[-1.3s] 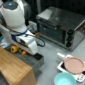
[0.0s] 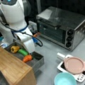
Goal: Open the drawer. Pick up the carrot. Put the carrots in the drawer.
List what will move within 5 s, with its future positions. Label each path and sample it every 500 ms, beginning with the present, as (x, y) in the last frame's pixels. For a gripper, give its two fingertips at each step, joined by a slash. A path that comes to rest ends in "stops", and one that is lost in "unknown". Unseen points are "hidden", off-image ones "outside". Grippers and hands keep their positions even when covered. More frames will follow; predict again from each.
gripper: (30, 54)/(24, 47) (32, 51)/(32, 44) (32, 48)/(36, 41) (29, 43)/(36, 37) (31, 44)/(38, 38) (31, 46)/(38, 39) (32, 46)/(39, 40) (32, 47)/(39, 41) (30, 48)/(38, 42) (29, 49)/(37, 43) (27, 49)/(36, 44)

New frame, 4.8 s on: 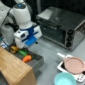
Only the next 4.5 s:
orange toy carrot: (27, 59) (26, 60) (25, 60) (23, 62) (21, 64) hidden hidden hidden hidden hidden
gray drawer: (24, 59) (22, 60) (21, 60) (20, 62) (17, 64) (16, 65) stops
yellow toy bell pepper: (14, 50) (13, 50) (13, 51) (11, 52) (9, 54) (8, 54) stops
green toy cucumber: (23, 53) (21, 54) (21, 54) (19, 55) (16, 57) (16, 58) stops
gripper: (28, 49)/(36, 44) (26, 50)/(35, 44) (25, 50)/(34, 45) (23, 51)/(32, 46) (21, 53)/(30, 47) (20, 54)/(29, 48) (23, 52)/(31, 46) (27, 48)/(35, 42) (31, 43)/(40, 37) (33, 36)/(41, 30)

